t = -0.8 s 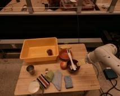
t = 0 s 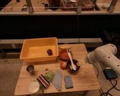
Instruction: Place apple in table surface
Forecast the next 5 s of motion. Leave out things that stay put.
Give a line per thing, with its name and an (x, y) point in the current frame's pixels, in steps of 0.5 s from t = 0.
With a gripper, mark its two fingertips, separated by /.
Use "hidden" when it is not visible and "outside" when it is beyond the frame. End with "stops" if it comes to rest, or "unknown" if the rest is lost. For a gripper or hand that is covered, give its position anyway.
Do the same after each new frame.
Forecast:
robot's right gripper: (89, 59)/(78, 65) (89, 59)/(78, 65) (89, 59)/(78, 65) (89, 59)/(78, 65) (89, 59)/(78, 64) (80, 56)/(70, 63) (70, 52)/(61, 61) (70, 53)/(61, 61) (65, 57)/(58, 65) (65, 58)/(57, 66) (65, 59)/(57, 67)

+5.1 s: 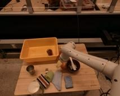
red apple: (64, 65) (63, 66) (62, 66) (63, 65) (64, 63) (65, 59) (64, 57) (63, 60) (61, 63) (60, 65) (60, 65)
robot's right gripper: (65, 59)/(57, 67) (65, 61)/(58, 68) (62, 63)/(60, 66) (61, 64)/(60, 66) (62, 61)/(61, 63) (64, 58)/(62, 59) (67, 53)/(63, 57) (64, 54)/(60, 58) (60, 59)/(57, 63) (61, 61)/(57, 65) (63, 59)/(56, 67)

